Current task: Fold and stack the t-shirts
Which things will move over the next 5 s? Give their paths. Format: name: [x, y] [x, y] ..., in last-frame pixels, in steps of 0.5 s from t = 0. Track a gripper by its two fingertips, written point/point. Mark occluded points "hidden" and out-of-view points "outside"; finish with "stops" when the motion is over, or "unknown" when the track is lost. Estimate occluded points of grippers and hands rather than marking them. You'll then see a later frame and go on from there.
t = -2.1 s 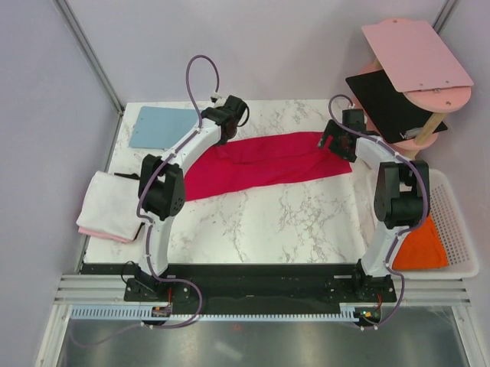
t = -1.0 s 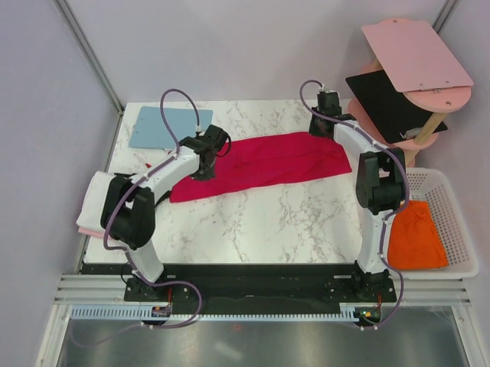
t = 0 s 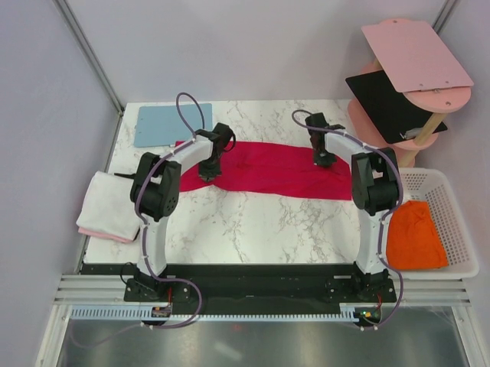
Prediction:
red t-shirt: [268, 169] [275, 185] [276, 189] [275, 187] [275, 186] [275, 185] [282, 178] [298, 173] stops
robot's left gripper: [206, 181]/[206, 181] [214, 169]/[214, 169] [224, 159]/[224, 159] [204, 179]/[204, 179] [191, 171]/[191, 171] [189, 191]/[189, 191] [189, 195]/[189, 195] [247, 200]/[247, 200] [304, 226]/[304, 226] [293, 234]/[293, 234] [255, 244]/[255, 244]
robot's right gripper: [326, 167]/[326, 167] [314, 212]/[314, 212] [288, 222]/[288, 222] [265, 147]/[265, 147] [244, 149]/[244, 149] [254, 141]/[254, 141] [282, 133]/[282, 133] [308, 131]/[308, 131] [316, 109]/[316, 109] [316, 119]/[316, 119] [310, 128]/[310, 128]

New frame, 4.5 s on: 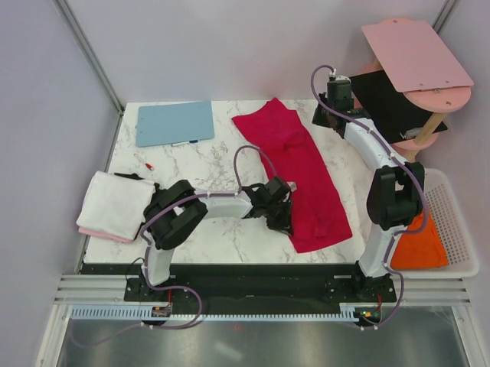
red t-shirt: [296, 174] [296, 174] [296, 174] [294, 175] [283, 179] [277, 183] stops
robot's left gripper: [293, 234]/[293, 234] [255, 244]/[255, 244] [288, 224]/[288, 224] [297, 237]/[297, 237] [269, 238]/[269, 238] [239, 241]/[239, 241] [253, 226]/[253, 226] [254, 233]/[254, 233] [251, 240]/[251, 240] [242, 228]/[260, 231] [219, 223]/[242, 219]
robot's right gripper: [316, 119]/[316, 119] [310, 128]/[310, 128] [309, 132]/[309, 132] [311, 133]/[311, 133] [309, 136]/[309, 136] [298, 138]/[298, 138] [281, 127]/[281, 127] [281, 124]/[281, 124] [287, 121]/[287, 121] [285, 116]/[303, 118] [281, 196]/[302, 196]

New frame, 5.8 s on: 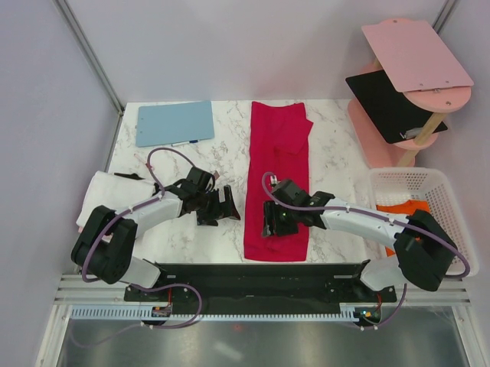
red t-shirt: [278, 181] [278, 181] [278, 181] [280, 182] [280, 183] [281, 183] [280, 182] [279, 180] [279, 162] stops
robot's left gripper: [218, 223]/[239, 218] [217, 224]/[238, 218] [217, 224]/[237, 218] [217, 224]/[237, 218] [225, 230]/[242, 227] [254, 248]/[267, 247] [254, 256]/[254, 256] [256, 241]/[256, 241] [257, 206]/[257, 206] [261, 184]/[261, 184] [252, 164]/[268, 160]
robot's right gripper: [263, 236]/[276, 235] [265, 238]/[266, 238] [258, 236]/[258, 236] [285, 248]/[289, 248] [292, 236]/[311, 239] [303, 253]/[320, 257] [298, 257]/[298, 257] [298, 241]/[298, 241] [304, 204]/[304, 204] [302, 188]/[302, 188] [298, 163]/[316, 168]

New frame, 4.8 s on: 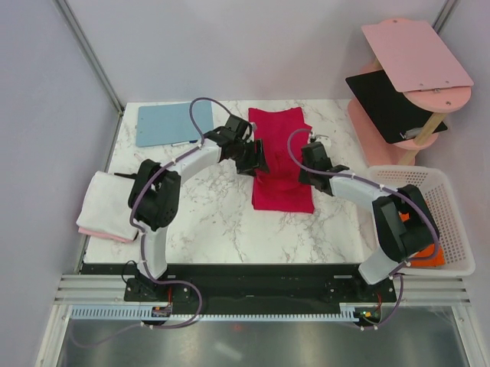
red t-shirt: [280, 160] [280, 160] [280, 160] [280, 160] [280, 163] [276, 169] [276, 156] [276, 153] stops
robot's left gripper: [256, 175]/[269, 172] [243, 179]/[259, 175] [241, 206]/[253, 203] [255, 208]/[256, 208] [255, 212]/[255, 212] [255, 206]/[255, 206] [255, 168]/[255, 168] [256, 138]/[256, 138] [247, 125]/[253, 123] [240, 145]/[250, 139] [233, 178]/[245, 174]
robot's right gripper: [301, 176]/[306, 177] [297, 158]/[319, 164] [305, 189]/[323, 195] [302, 206]/[308, 208] [300, 212]/[300, 212] [302, 208]/[302, 208] [298, 171]/[298, 172] [295, 139]/[295, 139] [292, 128]/[292, 128] [290, 119]/[308, 127] [294, 133]/[296, 133]

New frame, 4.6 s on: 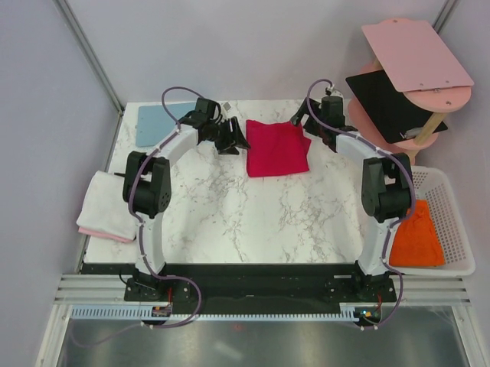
stack of folded white, pink and black shirts: [116, 206] [116, 206] [116, 206] [116, 206] [116, 206] [116, 206] [116, 206] [124, 203] [166, 191] [175, 189] [175, 189]
robot's left gripper: [240, 153]/[250, 148] [230, 178]/[241, 175] [222, 177]/[234, 175] [196, 180]/[210, 178] [163, 202]/[178, 203] [149, 203]/[164, 203] [148, 207]/[155, 208] [159, 204]/[159, 204] [199, 181]/[199, 181] [215, 161]/[233, 162] [237, 157]/[256, 151]
robot's right gripper: [292, 120]/[311, 128] [290, 128]/[290, 128] [291, 126]/[291, 126] [294, 128]/[295, 128] [293, 126]/[295, 127] [290, 133]/[292, 134] [289, 136]/[290, 137] [288, 139]/[290, 140] [288, 144]/[290, 145] [289, 148]/[291, 148] [295, 152]/[297, 152]

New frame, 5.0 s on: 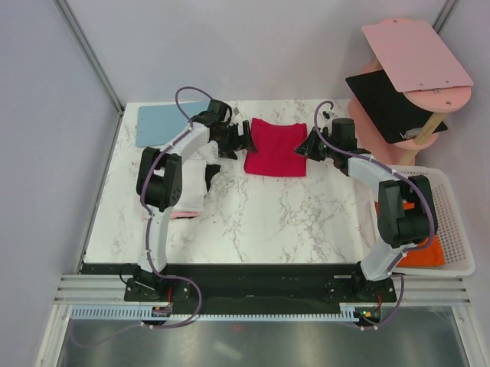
red t-shirt: [276, 148] [276, 148] [279, 149] [272, 150] [237, 143] [203, 145] [189, 165] [182, 177] [180, 181] [177, 185] [175, 189]
robot's left gripper: [238, 158]/[257, 152] [245, 159]/[262, 153] [262, 161]/[271, 159] [263, 163]/[263, 163] [237, 136]/[237, 136] [193, 128]/[193, 128] [177, 165]/[177, 165] [169, 181]/[169, 181] [166, 184]/[166, 184] [160, 192]/[165, 190] [147, 201]/[165, 194]
robot's right gripper: [295, 151]/[297, 152] [298, 151]/[300, 152] [300, 151]/[302, 152] [297, 149]/[311, 154] [297, 150]/[314, 156] [296, 156]/[312, 162] [286, 161]/[302, 166] [228, 185]/[243, 188] [197, 190]/[208, 193] [192, 206]/[201, 207] [192, 209]/[201, 210]

